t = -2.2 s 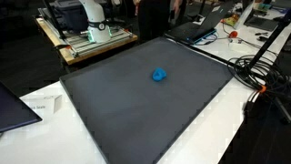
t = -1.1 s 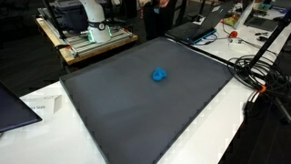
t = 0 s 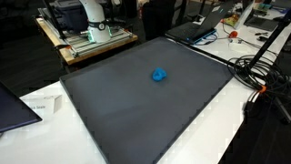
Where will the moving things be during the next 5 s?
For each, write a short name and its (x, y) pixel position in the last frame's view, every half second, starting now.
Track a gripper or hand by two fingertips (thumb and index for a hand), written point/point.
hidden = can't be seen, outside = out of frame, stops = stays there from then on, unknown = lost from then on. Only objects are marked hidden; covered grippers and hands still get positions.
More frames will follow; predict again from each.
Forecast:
human hand on the left: outside outside outside outside outside (142, 4)/(139, 8) (140, 4)/(137, 7) (138, 3)/(135, 7) (137, 3)/(134, 6) stops
human hand on the right: outside outside outside outside outside (176, 10)/(177, 15) outside outside outside (175, 2)/(172, 5) outside
gripper: outside outside outside outside outside outside outside outside outside outside (180, 22)/(186, 19)

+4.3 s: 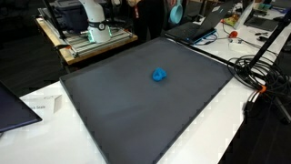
small teal measuring cup: hidden hidden hidden (178, 61) (175, 63) (175, 61) (175, 61) (171, 67) (169, 71) (167, 70) (167, 69)
gripper: outside (179, 11)/(186, 9) (179, 37)/(186, 34) (175, 49)/(182, 46) (171, 51)/(179, 48) (172, 48)/(180, 45) (170, 50)/(178, 46) (165, 59)/(173, 54) (163, 64)/(171, 58) (161, 63)/(169, 57) (160, 64)/(168, 58)

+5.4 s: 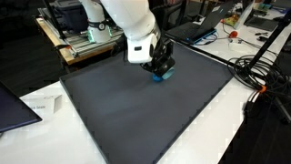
gripper: (159, 71)/(166, 64) (154, 74)/(161, 67) (154, 78)/(161, 71) (153, 84)/(159, 77) (153, 85)/(158, 78) (155, 80)/(161, 71) (158, 72)/(164, 64) (160, 64)/(166, 56) (163, 60)/(169, 53) (166, 60)/(173, 55) (167, 58)/(173, 55)

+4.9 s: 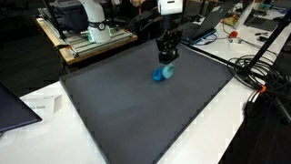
small teal measuring cup: (168, 70) (170, 70) (170, 69) (170, 69) (170, 69) (170, 70) (170, 72) (170, 74) (171, 74) (173, 69) (174, 62)
gripper: (167, 59)/(173, 55) (167, 58)/(173, 55) (173, 52)/(178, 51) (173, 49)/(177, 48) (176, 52)/(180, 52) (178, 54)/(181, 55) (178, 56)/(180, 58) (178, 58)/(179, 61) (179, 58)/(180, 61) (181, 52)/(183, 54) (180, 46)/(183, 46)

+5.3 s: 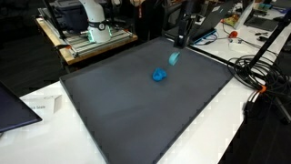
small teal measuring cup: (174, 58) (170, 59) (166, 61) (164, 62) (163, 65) (162, 67) (161, 69) (160, 70) (160, 71) stops
gripper: (180, 44)/(184, 42) (176, 42)/(180, 39) (166, 48)/(170, 44) (160, 54)/(165, 49) (160, 54)/(164, 49) (157, 58)/(162, 53) (155, 61)/(160, 56) (154, 62)/(159, 57) (154, 63)/(159, 58) (153, 64)/(158, 59) (151, 65)/(156, 59)

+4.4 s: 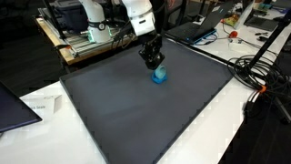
small teal measuring cup: (160, 72) (159, 72) (158, 72) (157, 73) (156, 73) (155, 73) (155, 73) (154, 72) (157, 70) (161, 67) (165, 63)
gripper: (153, 64)/(158, 59) (151, 65)/(156, 59) (150, 66)/(154, 60) (149, 67)/(152, 60) (147, 68)/(150, 61) (146, 69)/(149, 62) (147, 68)/(150, 61) (150, 67)/(152, 60) (150, 65)/(152, 58) (153, 57)/(155, 50) (162, 53)/(166, 47)

